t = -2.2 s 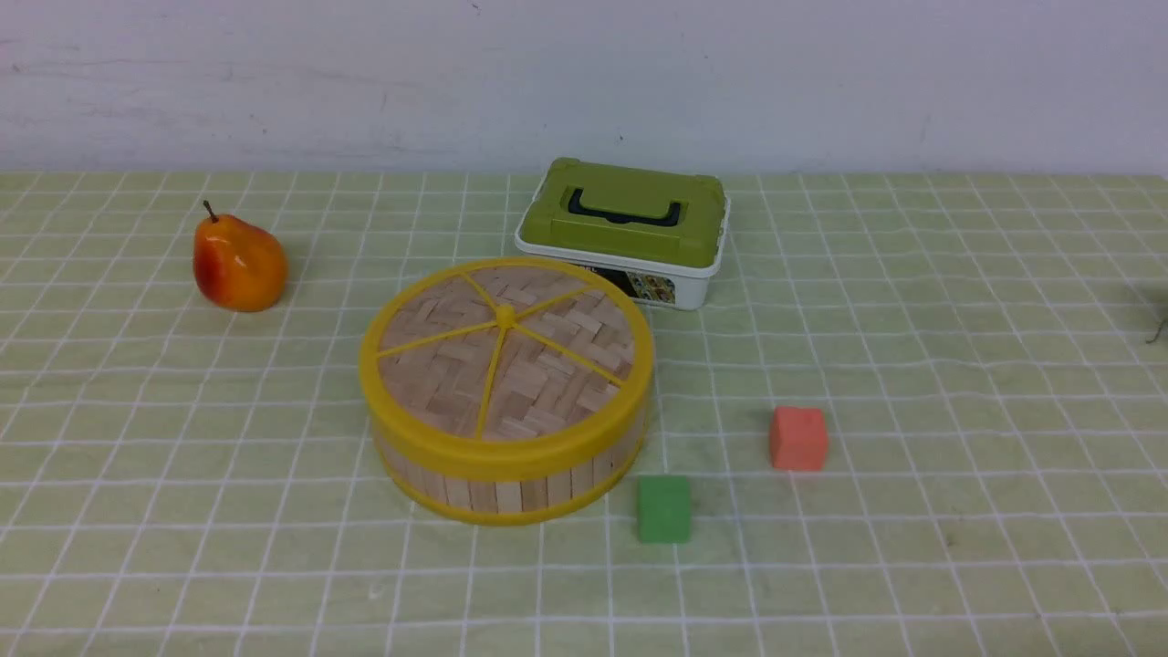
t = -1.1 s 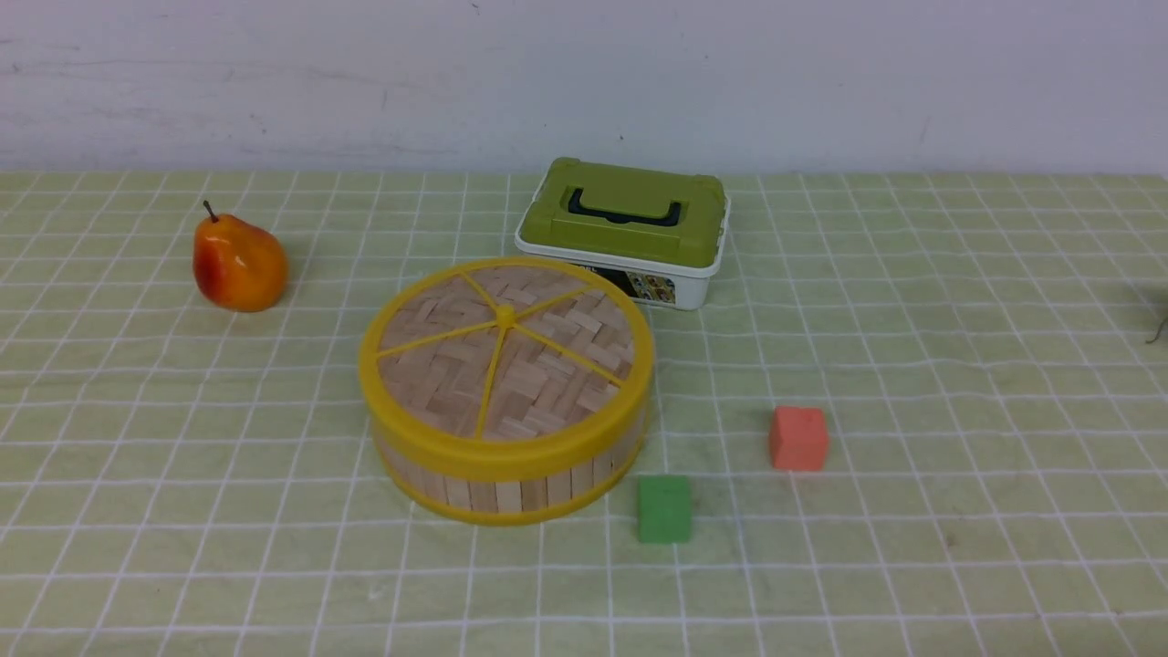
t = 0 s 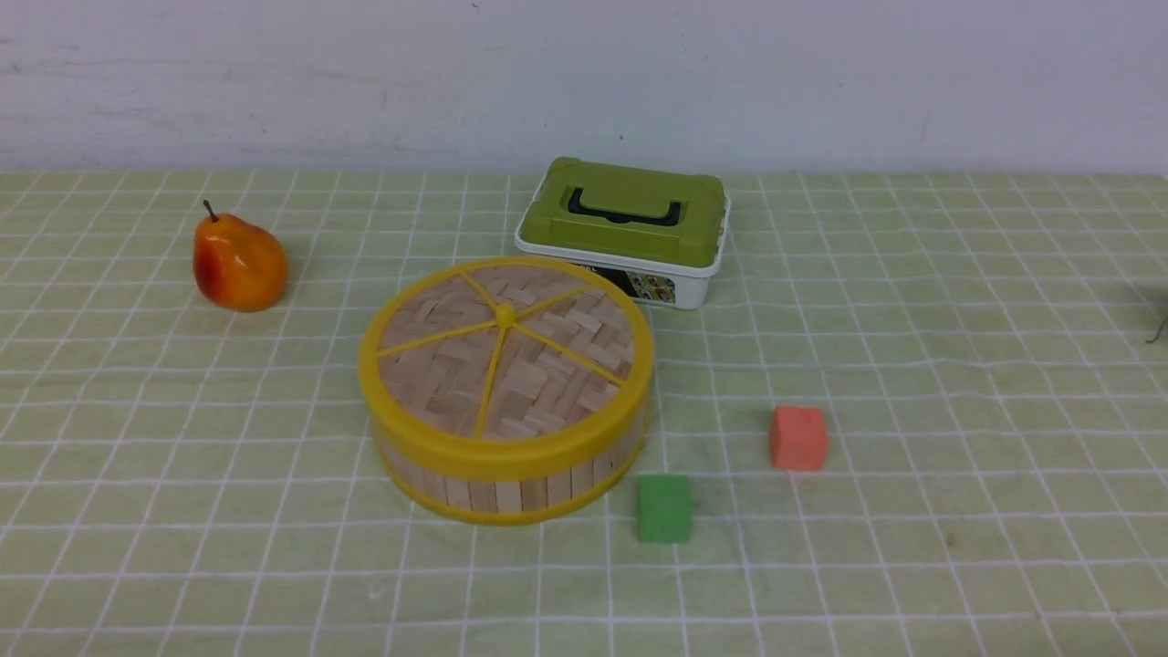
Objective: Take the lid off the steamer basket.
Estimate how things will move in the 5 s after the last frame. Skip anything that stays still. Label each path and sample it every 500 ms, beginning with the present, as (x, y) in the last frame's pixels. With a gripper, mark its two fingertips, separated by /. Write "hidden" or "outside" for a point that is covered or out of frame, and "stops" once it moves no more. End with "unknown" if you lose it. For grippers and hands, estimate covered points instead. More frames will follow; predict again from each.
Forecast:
yellow-rimmed woven steamer lid: (507, 361) (507, 361) (507, 361) (507, 361) (507, 361) (507, 361) (507, 361) (496, 312) (315, 223) (243, 305) (210, 431)
robot's left gripper: outside (37, 178)/(37, 178) (371, 213)/(371, 213) (497, 244)/(505, 246) (502, 287)/(545, 298) (507, 299)/(544, 309) (507, 314)/(528, 320) (499, 280)/(515, 284) (347, 149)/(366, 155) (108, 267)/(131, 268) (204, 386)/(222, 386)

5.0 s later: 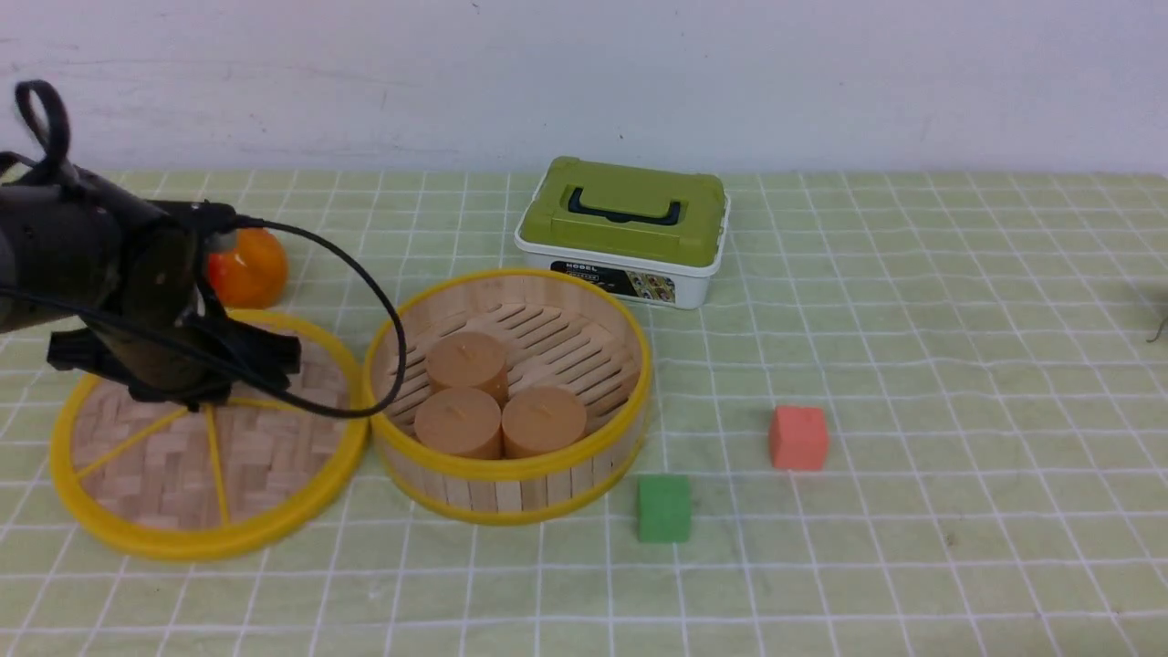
robot's left gripper: (204, 386)/(222, 386) (212, 394)/(256, 387) outside/(8, 46) outside outside outside outside outside outside stops

